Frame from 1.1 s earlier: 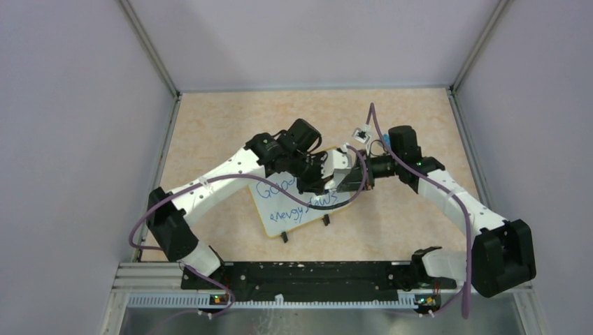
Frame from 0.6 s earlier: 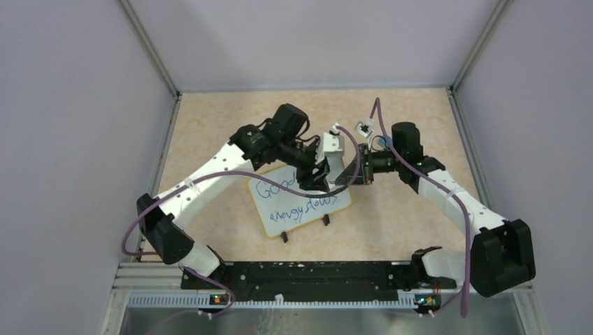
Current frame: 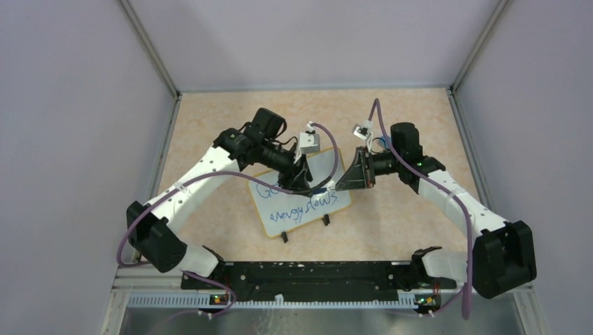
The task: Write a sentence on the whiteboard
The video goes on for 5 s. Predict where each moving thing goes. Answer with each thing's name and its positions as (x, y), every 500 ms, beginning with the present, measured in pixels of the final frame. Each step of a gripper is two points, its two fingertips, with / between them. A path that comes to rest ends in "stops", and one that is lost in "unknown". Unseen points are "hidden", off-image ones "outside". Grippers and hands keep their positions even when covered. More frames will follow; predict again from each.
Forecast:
white marker with blue cap: (333, 187) (333, 189) (333, 190) (333, 192) (336, 196) (340, 200) (335, 197) (337, 197) (346, 185) (384, 163) (408, 174)
robot's left gripper: (313, 181)/(313, 195) (317, 196)/(317, 200) (318, 199)/(318, 199) (320, 203)/(320, 203) (321, 198)/(321, 198) (312, 198)/(312, 198) (309, 185)/(309, 185) (313, 185)/(313, 185) (314, 166)/(307, 191) (277, 132)/(293, 155) (243, 131)/(265, 141)
robot's right gripper: (335, 187)/(335, 186) (334, 189)/(334, 188) (333, 190)/(333, 189) (332, 193)/(332, 192) (337, 183)/(337, 180) (339, 182)/(340, 174) (329, 199)/(329, 194) (327, 199)/(327, 198) (337, 181)/(337, 181) (392, 159)/(393, 159) (408, 176)/(409, 176)

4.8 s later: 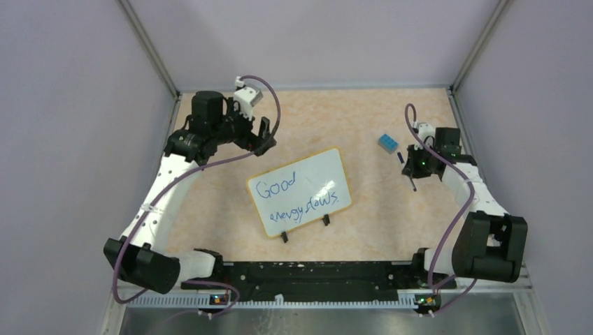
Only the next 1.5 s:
robot's left gripper: (254, 128)/(275, 141) (233, 140)/(254, 147) (228, 146)/(248, 151) (215, 139)/(234, 141)
robot's right gripper: (405, 171)/(406, 171) (411, 179)/(411, 179) (407, 182)/(413, 181) (403, 153)/(422, 151)

